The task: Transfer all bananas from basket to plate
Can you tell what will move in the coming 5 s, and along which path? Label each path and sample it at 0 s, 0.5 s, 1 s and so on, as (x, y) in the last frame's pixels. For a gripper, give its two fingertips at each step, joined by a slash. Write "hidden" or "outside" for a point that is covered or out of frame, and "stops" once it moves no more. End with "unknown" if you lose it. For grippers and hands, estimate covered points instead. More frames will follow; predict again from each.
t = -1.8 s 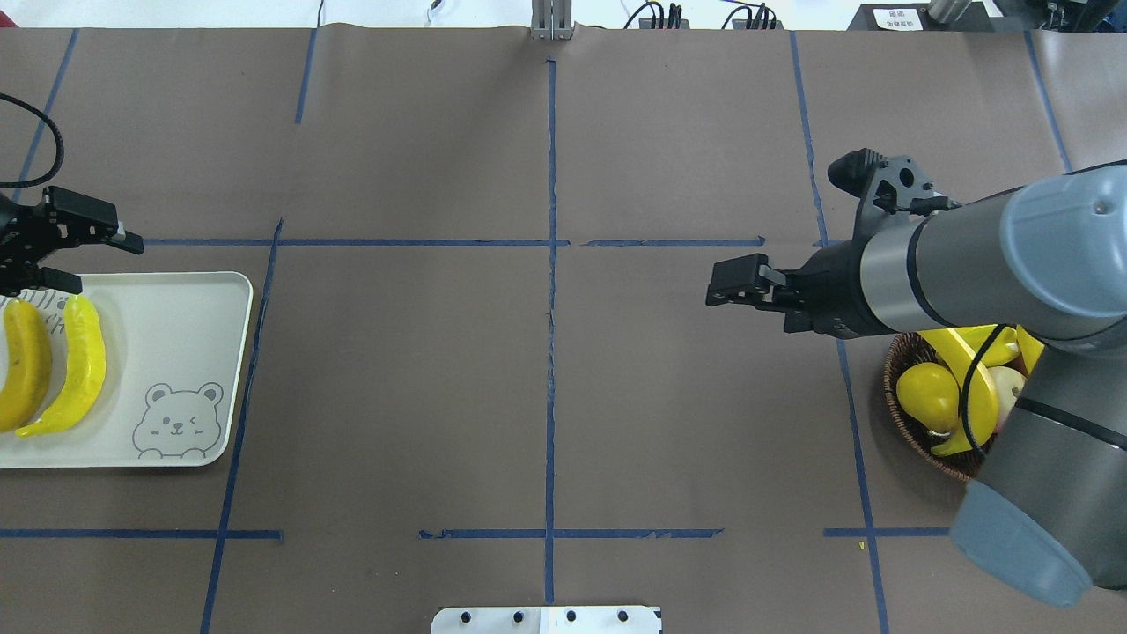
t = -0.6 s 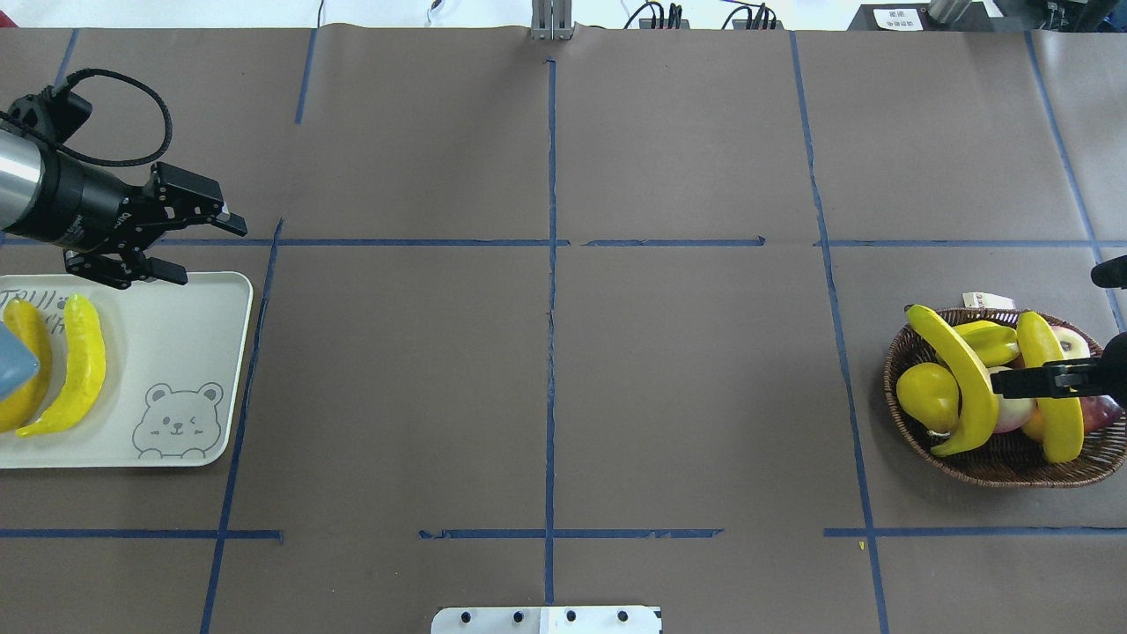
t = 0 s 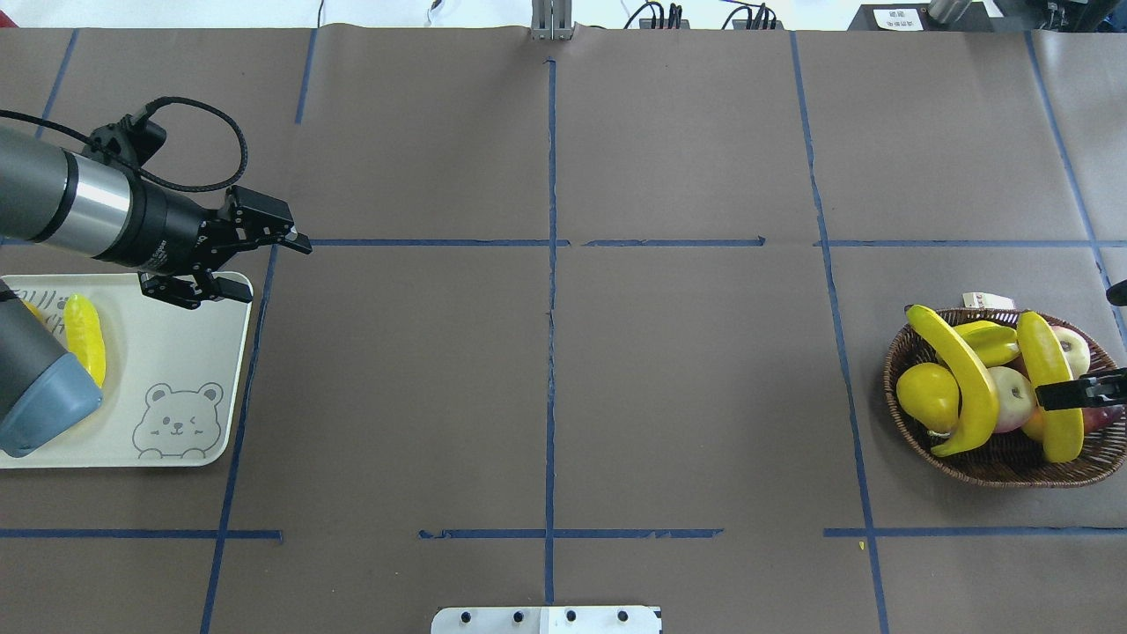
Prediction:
yellow banana: (1051, 386) (1051, 386) (1057, 378) (1077, 354) (1096, 330) (1062, 311) (853, 309) (644, 307) (557, 326) (519, 353) (507, 363)
robot's left gripper: (252, 291)/(307, 247) (259, 292)/(314, 248) (260, 293)/(315, 249) (259, 294)/(313, 250) (260, 293)/(314, 249) (269, 292)/(323, 249) (295, 284)/(349, 239) (342, 272)/(392, 221) (403, 267)/(450, 209) (474, 313)/(526, 259) (498, 346)/(552, 295)
robot's right gripper: (1041, 396)/(1117, 383) (1032, 410)/(1106, 398) (1023, 410)/(1095, 399) (1032, 409)/(1066, 404) (1092, 387)/(1124, 384) (1086, 320)/(1110, 318) (871, 243)/(894, 247) (620, 297)/(648, 303) (506, 363)/(537, 367) (490, 376)/(522, 380) (486, 377)/(518, 380)

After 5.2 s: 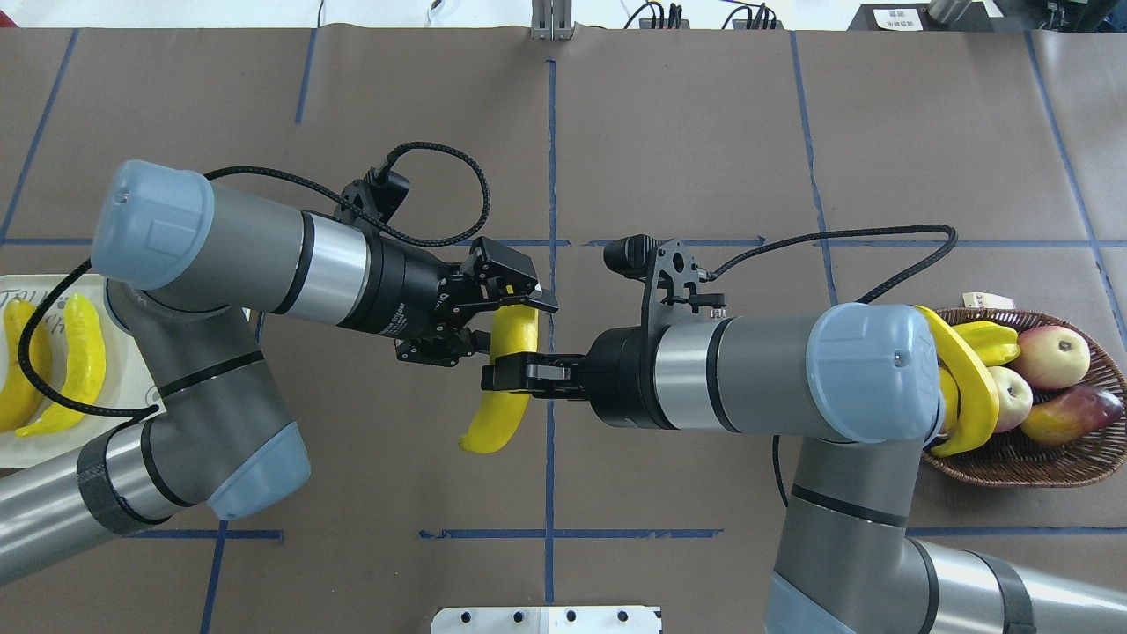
yellow banana: (505, 365) (504, 367) (498, 368) (397, 318) (265, 342) (155, 366) (130, 363) stops
robot's left gripper: (504, 346)/(553, 301) (522, 335)/(545, 318) (518, 329)/(540, 312) (421, 283)/(443, 267) (237, 313)/(260, 301) (165, 340)/(190, 330) (138, 337)/(163, 328) (87, 338)/(151, 323) (103, 319)/(169, 301) (142, 299)/(205, 275) (154, 293)/(217, 268)
robot's right gripper: (485, 378)/(517, 381) (484, 380)/(518, 383) (478, 378)/(549, 387) (531, 371)/(597, 381) (613, 346)/(674, 359) (624, 342)/(684, 356) (623, 340)/(683, 354) (624, 340)/(685, 354) (680, 328)/(740, 343) (840, 357)/(900, 358) (932, 364)/(984, 363)

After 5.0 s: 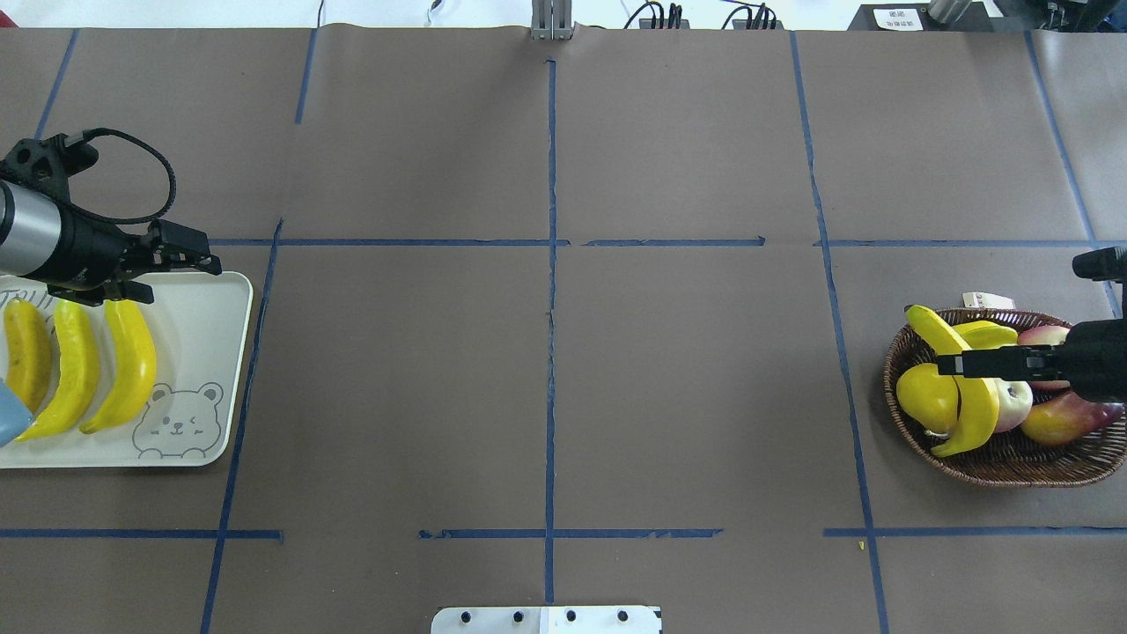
curved yellow banana: (961, 379) (961, 379) (961, 379) (961, 379) (961, 379) (976, 367) (1006, 345) (987, 308) (837, 249) (659, 274) (554, 296)
robot's left gripper: (155, 293)/(218, 267) (162, 289)/(224, 262) (167, 287)/(228, 260) (167, 288)/(228, 260) (166, 288)/(228, 260) (166, 287)/(228, 260) (165, 288)/(227, 261) (169, 288)/(231, 261) (200, 271)/(259, 242) (280, 255)/(332, 217) (393, 283)/(447, 239)
robot's right gripper: (937, 365)/(990, 364) (969, 377)/(1023, 380) (967, 381)/(1012, 384) (960, 390)/(999, 391) (954, 398)/(991, 399) (959, 399)/(980, 399) (975, 392)/(995, 394) (1025, 321)/(1040, 326) (816, 259)/(834, 266) (623, 289)/(647, 295) (529, 329)/(557, 333)

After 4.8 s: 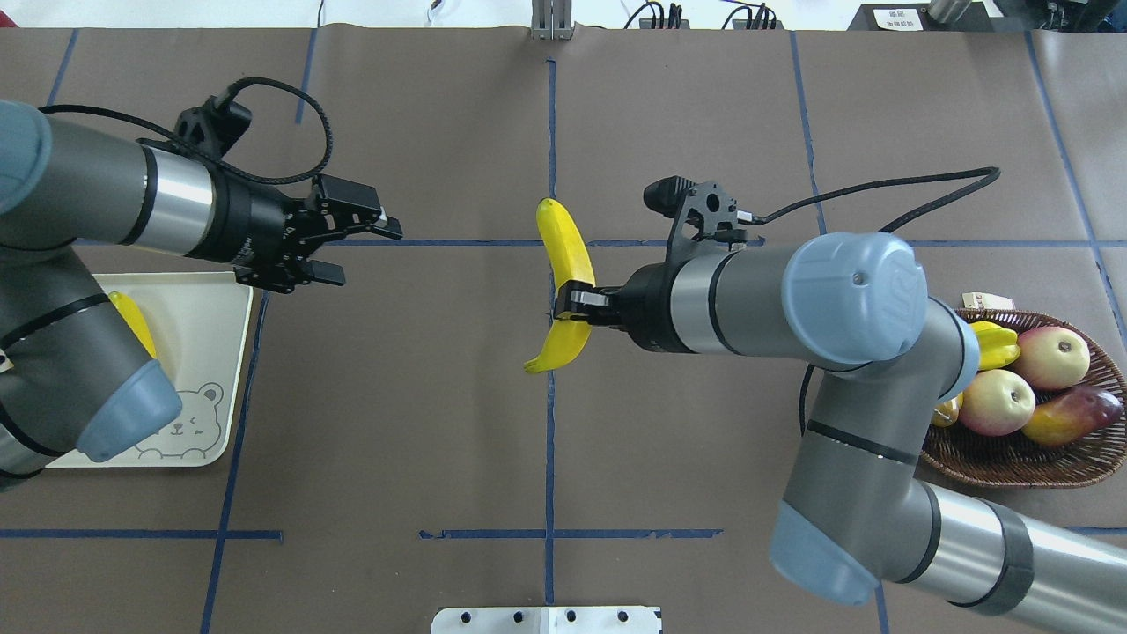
curved yellow banana: (565, 287) (542, 307) (520, 326) (514, 336) (514, 336) (493, 327) (405, 311) (210, 308) (167, 335) (188, 343) (188, 343)
robot's left gripper: (344, 273)/(397, 231) (419, 285)/(473, 240) (451, 295)/(505, 253) (494, 312)/(549, 269) (520, 304)/(541, 288) (516, 297)/(534, 283) (412, 278)/(430, 266) (231, 284)/(251, 275) (176, 315)/(197, 306) (161, 314)/(205, 297) (111, 272)/(174, 251)
robot's right gripper: (559, 310)/(585, 315) (518, 336)/(546, 340) (507, 345)/(536, 350) (505, 352)/(533, 356) (503, 352)/(532, 356) (488, 348)/(559, 358) (515, 337)/(589, 348) (559, 318)/(630, 331) (575, 301)/(644, 316) (690, 207)/(761, 222) (923, 152)/(999, 139)

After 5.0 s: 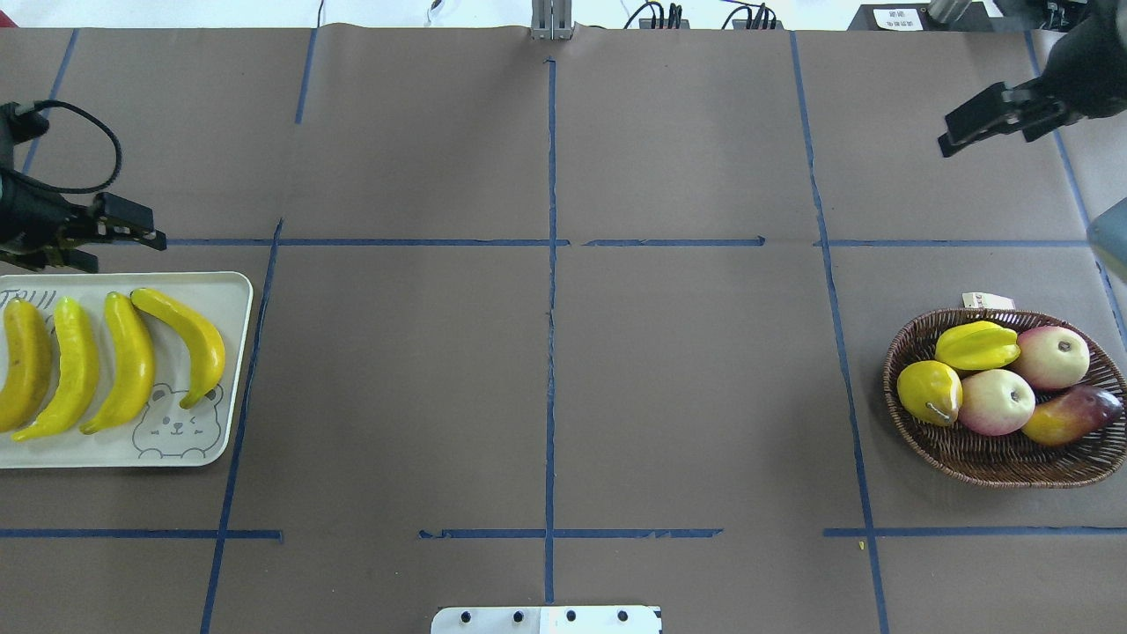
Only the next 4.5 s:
robot's left gripper: (99, 265)/(163, 245) outside outside outside outside stops
robot's right gripper: (943, 150)/(1019, 136) outside outside outside outside outside outside stops

